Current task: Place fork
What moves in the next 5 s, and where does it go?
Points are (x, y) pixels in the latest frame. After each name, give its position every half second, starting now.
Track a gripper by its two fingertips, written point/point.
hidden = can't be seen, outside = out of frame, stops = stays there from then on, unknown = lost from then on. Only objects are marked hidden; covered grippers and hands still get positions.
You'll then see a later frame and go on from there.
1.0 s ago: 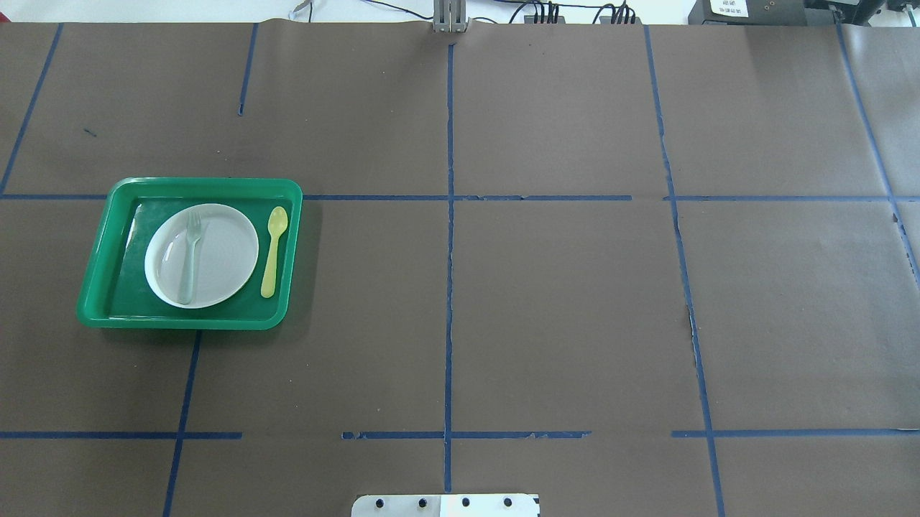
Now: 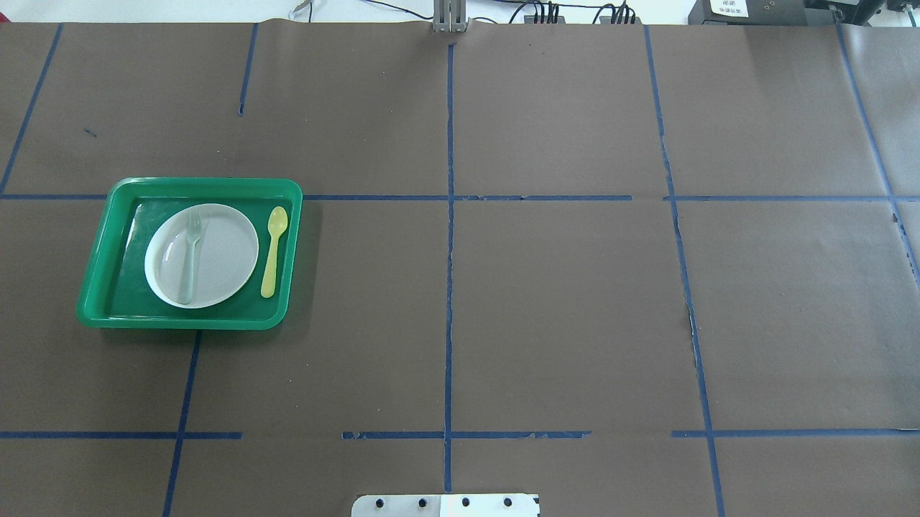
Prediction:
pale green plastic fork: (191, 257) (191, 257) (191, 257) (191, 257) (191, 257) (189, 257) (190, 257) (175, 255) (124, 251) (119, 255) (118, 257)
black robot gripper: outside (83, 190)/(23, 188) (134, 216)/(76, 214) (191, 245)/(134, 242) (210, 259)/(156, 256) (202, 266)/(172, 263) (196, 267)/(185, 266) (180, 265)/(168, 263) (128, 261)/(116, 260) (123, 265)/(112, 263) (122, 265)/(106, 264)

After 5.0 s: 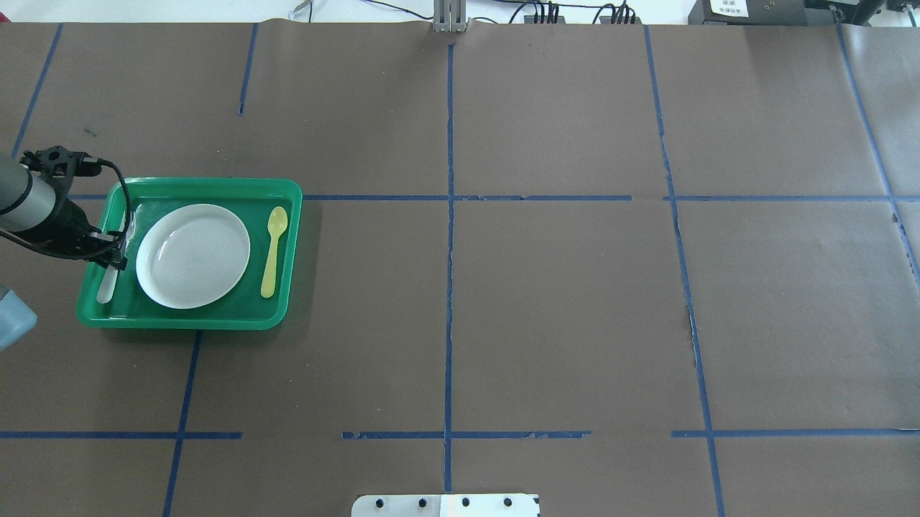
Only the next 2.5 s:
black robot gripper: (122, 267)/(109, 266) (113, 243)/(68, 242) outside outside outside outside

